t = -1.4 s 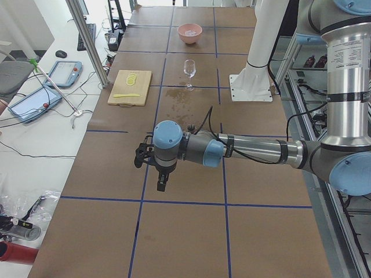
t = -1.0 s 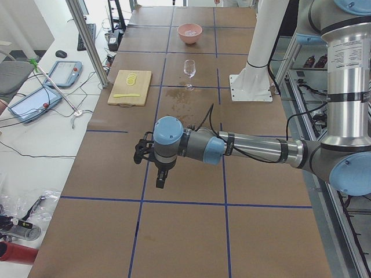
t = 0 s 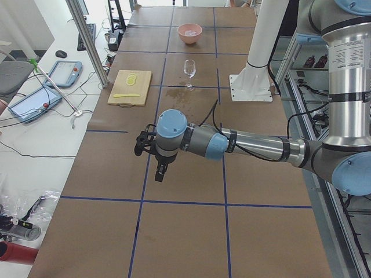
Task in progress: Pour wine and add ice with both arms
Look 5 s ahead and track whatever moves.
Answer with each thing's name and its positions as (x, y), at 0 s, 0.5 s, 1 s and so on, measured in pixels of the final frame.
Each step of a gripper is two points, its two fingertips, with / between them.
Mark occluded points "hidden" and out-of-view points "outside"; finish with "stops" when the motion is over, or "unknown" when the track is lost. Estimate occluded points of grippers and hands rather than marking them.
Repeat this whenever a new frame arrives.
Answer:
robot's left gripper: (160, 178)/(166, 158) (159, 176)/(166, 157) (155, 167)/(165, 148) (154, 155)/(164, 137) (158, 137)/(165, 121) (168, 129)/(172, 115) (178, 130)/(181, 117) (183, 131)/(186, 118) (187, 134)/(190, 122) (189, 134)/(192, 122) (189, 138)/(191, 126)

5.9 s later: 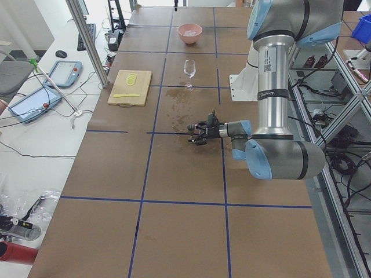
steel jigger: (191, 133) (191, 133) (191, 132) (190, 130) (189, 127) (189, 118) (189, 100) (189, 84) (189, 76) (188, 69) (187, 65)
robot's left gripper: (188, 140)/(191, 129) (188, 139)/(190, 130) (187, 136)/(188, 133) (187, 135)/(188, 132) (187, 133)/(187, 130) (186, 121)/(186, 119) (185, 102)/(186, 99) (186, 84)/(187, 83) (185, 74)/(186, 73) (184, 70)/(185, 70) (184, 65)/(185, 66)

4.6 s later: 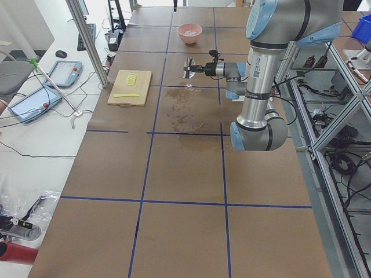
steel jigger: (188, 68) (187, 65) (186, 62) (185, 59) (185, 59) (186, 59) (185, 61) (182, 69) (178, 77) (179, 86) (180, 95)
robot's left gripper: (184, 69)/(185, 70) (184, 64)/(185, 65) (183, 62)/(184, 63) (181, 60)/(182, 62) (180, 59)/(180, 62) (180, 59)/(180, 62) (180, 58)/(180, 61) (175, 61)/(176, 63) (173, 77)/(174, 79) (173, 98)/(174, 100) (175, 105)/(176, 104)

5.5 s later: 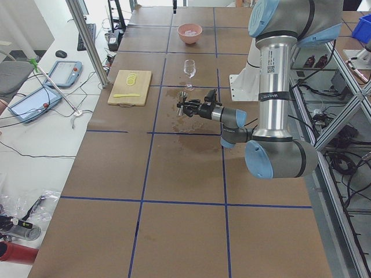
steel jigger: (181, 104) (184, 116) (187, 126) (189, 136) (193, 140) (196, 143) (196, 143) (197, 143) (199, 143) stops
robot's left gripper: (177, 105)/(179, 103) (180, 118)/(182, 116) (183, 131)/(185, 128) (186, 140)/(187, 137) (190, 142)/(191, 139) (192, 145)/(194, 142) (193, 145)/(194, 142) (194, 145)/(195, 142) (194, 146)/(196, 141) (194, 147)/(197, 140) (197, 149)/(203, 137)

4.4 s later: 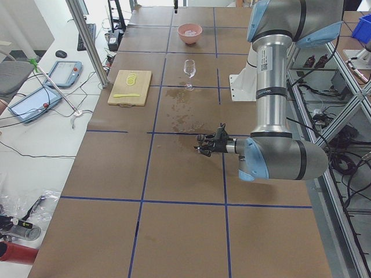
robot's left gripper: (194, 147)/(197, 140) (197, 149)/(202, 137) (199, 152)/(206, 141) (204, 160)/(212, 150) (197, 166)/(206, 155) (170, 170)/(181, 159) (151, 166)/(162, 153) (154, 162)/(161, 146) (158, 160)/(163, 143) (161, 159)/(166, 142) (161, 159)/(166, 141)
robot's right gripper: (177, 16)/(177, 12) (178, 16)/(177, 12) (179, 15)/(178, 11) (179, 15)/(178, 11) (179, 15)/(178, 11) (179, 15)/(178, 11) (179, 15)/(177, 11) (181, 21)/(181, 17) (187, 27)/(187, 23) (189, 32)/(189, 27) (189, 36)/(189, 31)

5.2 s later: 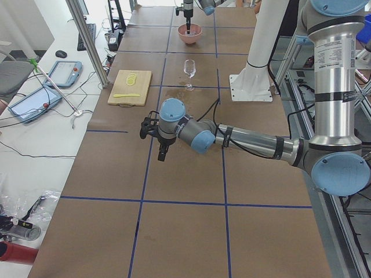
clear ice cube: (189, 33) (190, 33) (188, 36) (186, 40) (184, 43) (188, 57) (188, 58) (189, 61) (190, 71) stops
robot's right gripper: (190, 36)/(190, 33) (191, 35)/(191, 34) (189, 30)/(189, 29) (181, 28)/(181, 27) (185, 45)/(186, 45) (189, 60)/(190, 59) (189, 62)/(190, 61) (190, 62)/(191, 61) (189, 62)/(192, 59) (186, 49)/(190, 45) (180, 24)/(182, 21)

